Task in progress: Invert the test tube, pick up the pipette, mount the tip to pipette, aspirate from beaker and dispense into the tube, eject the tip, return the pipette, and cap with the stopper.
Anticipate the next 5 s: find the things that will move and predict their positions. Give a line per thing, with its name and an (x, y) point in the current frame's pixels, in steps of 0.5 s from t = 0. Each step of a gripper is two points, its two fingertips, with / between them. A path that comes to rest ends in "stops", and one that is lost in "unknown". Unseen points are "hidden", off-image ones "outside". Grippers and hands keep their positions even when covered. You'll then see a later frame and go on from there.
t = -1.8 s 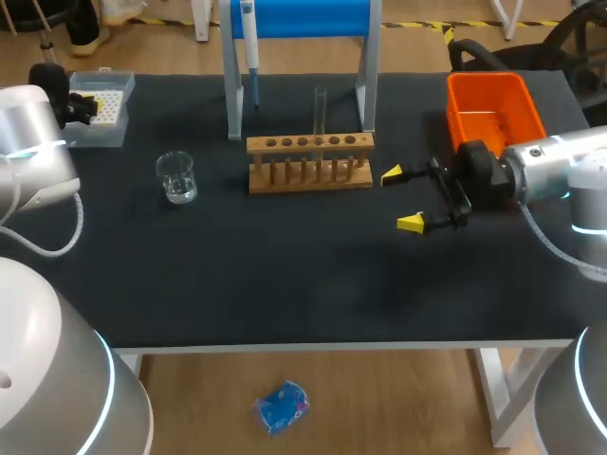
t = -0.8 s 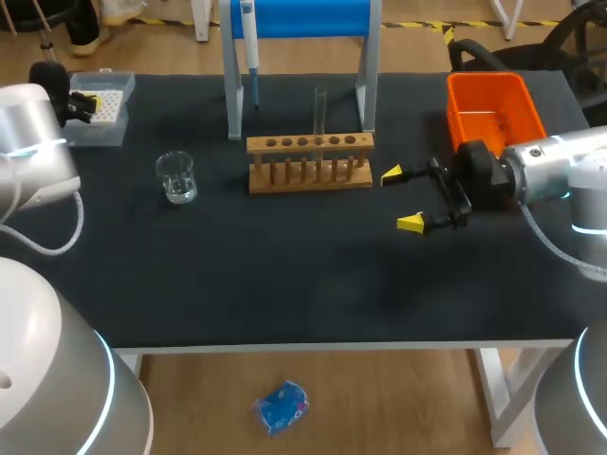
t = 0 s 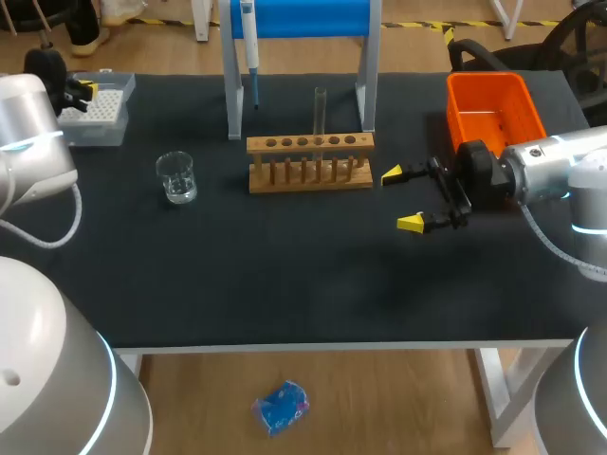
translucent blue pipette tip: (100, 102) (96, 91) (118, 96) (148, 109) (195, 141) (245, 160) (259, 167) (290, 177) (310, 183) (319, 184) (331, 187)
robot's left gripper: (93, 85)/(95, 86) (87, 71)/(90, 73) (106, 68)/(109, 70) (147, 91)/(149, 93) (205, 129)/(207, 131) (249, 143)/(250, 146) (258, 148)/(259, 151) (299, 162)/(300, 165) (312, 165)/(312, 167) (325, 168)/(326, 171) (338, 171)/(338, 174)
robot's right gripper: (394, 223)/(379, 185) (394, 223)/(379, 185) (394, 223)/(379, 185) (394, 223)/(379, 185) (394, 223)/(379, 185) (394, 223)/(379, 185) (387, 223)/(373, 185) (358, 225)/(347, 186) (354, 224)/(343, 185) (344, 216)/(334, 178) (331, 204)/(323, 176)

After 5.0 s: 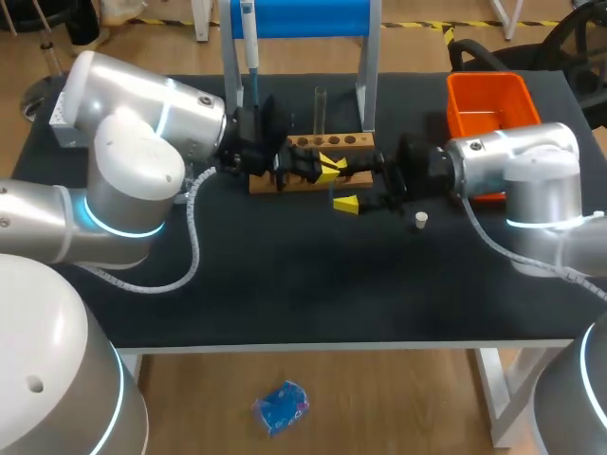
translucent blue pipette tip: (331, 187) (332, 188) (333, 188) (336, 190) (346, 193) (374, 200) (385, 204) (396, 209) stops
robot's left gripper: (338, 171)/(338, 174) (339, 172)/(340, 174) (339, 171)/(340, 174) (338, 155)/(341, 171) (301, 122)/(315, 161) (272, 122)/(292, 155) (274, 125)/(294, 159) (254, 92)/(283, 120) (247, 62)/(284, 79) (251, 60)/(290, 77) (232, 47)/(273, 56)
robot's right gripper: (331, 204)/(323, 176) (323, 195)/(319, 180) (321, 190)/(320, 188) (321, 189)/(320, 187) (333, 198)/(332, 196) (368, 206)/(367, 204) (384, 214)/(383, 212) stops

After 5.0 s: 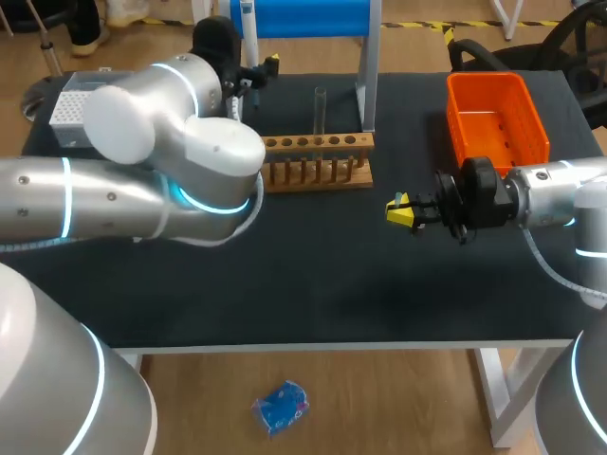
robot's left gripper: (232, 47)/(273, 56) (231, 36)/(267, 42) (240, 34)/(260, 38) (239, 31)/(258, 33) (240, 30)/(256, 31) (239, 30)/(254, 31) (241, 29)/(253, 30) (241, 20)/(253, 20) (240, 6)/(252, 7) (256, 11)/(268, 14) (280, 28)/(292, 33)

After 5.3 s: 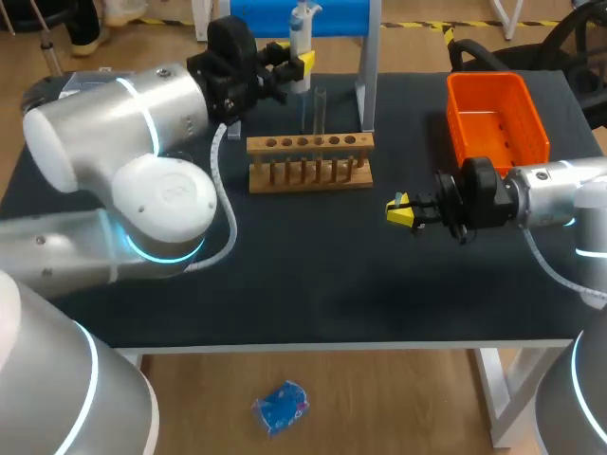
translucent blue pipette tip: (396, 209) (396, 209) (396, 209) (396, 209) (396, 209) (386, 207) (362, 207) (349, 198) stops
white and blue pipette: (302, 57) (330, 84) (339, 88) (341, 91) (355, 100) stops
robot's left gripper: (303, 48)/(313, 55) (340, 74)/(347, 84) (344, 78)/(349, 89) (349, 80)/(353, 91) (363, 93)/(369, 103) stops
robot's right gripper: (384, 214)/(383, 212) (384, 214)/(383, 212) (384, 214)/(383, 212) (384, 214)/(383, 212) (384, 214)/(383, 212) (377, 212)/(376, 210) (350, 213)/(349, 210) (336, 202)/(336, 200) (336, 198)/(336, 195) stops

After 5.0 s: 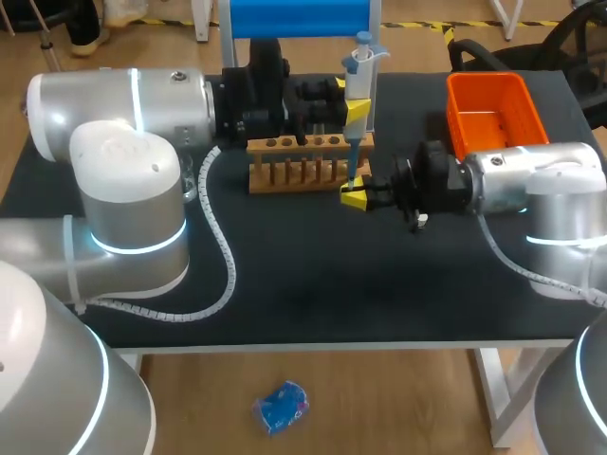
translucent blue pipette tip: (350, 195) (349, 191) (348, 188) (347, 185) (346, 183) (348, 182) (348, 183) (347, 185) (344, 192) (344, 192) (338, 188)
robot's right gripper: (337, 197)/(337, 194) (337, 195)/(336, 192) (337, 189)/(336, 186) (336, 186)/(335, 183) (335, 183)/(335, 181) (337, 182)/(336, 179) (336, 181)/(336, 178) (336, 180)/(336, 177) (338, 195)/(338, 170) (361, 205)/(352, 167) (396, 201)/(377, 164)

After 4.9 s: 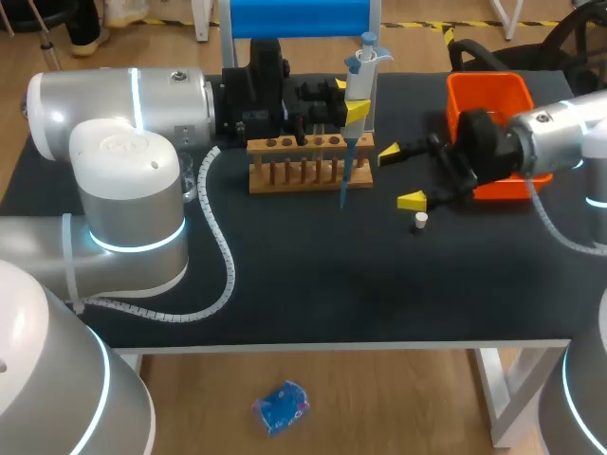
translucent blue pipette tip: (344, 192) (313, 173) (263, 178) (261, 180) (215, 162) (179, 155) (180, 152) (174, 153) (169, 154) (170, 157) (173, 161)
white and blue pipette: (358, 100) (326, 82) (265, 80) (262, 83) (203, 61) (162, 53) (156, 53) (153, 60) (149, 68) (152, 75) (155, 82)
robot's left gripper: (365, 92)/(370, 102) (328, 74)/(336, 84) (265, 73)/(276, 80) (262, 75)/(273, 82) (197, 54)/(210, 59) (161, 48)/(172, 53) (158, 47)/(167, 53) (154, 52)/(162, 59) (149, 58)/(156, 65) (154, 62)/(160, 70) (157, 74)/(164, 81)

